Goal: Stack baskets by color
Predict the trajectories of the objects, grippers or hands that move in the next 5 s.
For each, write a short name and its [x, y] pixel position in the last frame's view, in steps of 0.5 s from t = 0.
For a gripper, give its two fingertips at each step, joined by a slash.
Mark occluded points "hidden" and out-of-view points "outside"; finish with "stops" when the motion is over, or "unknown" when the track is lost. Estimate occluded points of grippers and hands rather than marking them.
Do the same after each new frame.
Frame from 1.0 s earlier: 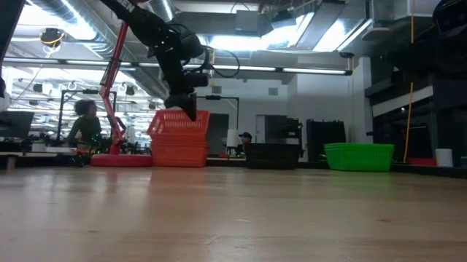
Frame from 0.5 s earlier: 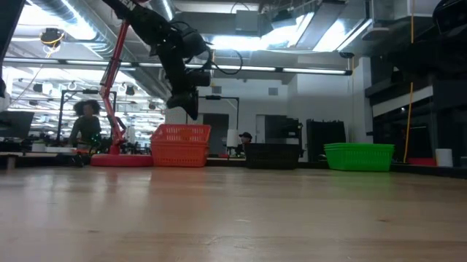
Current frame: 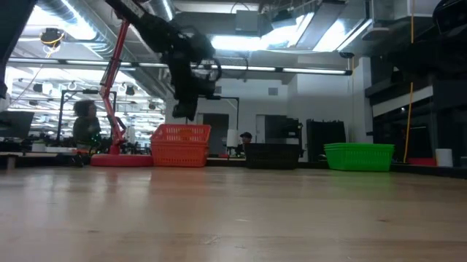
red plastic basket: [181, 137] [180, 151] stops
robot's left gripper: [194, 114]/[194, 117] [196, 121]/[196, 125] [201, 77]/[202, 79] [173, 66]/[174, 65] [159, 84]/[159, 83] [119, 69]/[115, 69] [111, 75]/[105, 74] [118, 88]/[112, 87] [113, 59]/[107, 57] [114, 66]/[107, 62] [114, 66]/[107, 62]

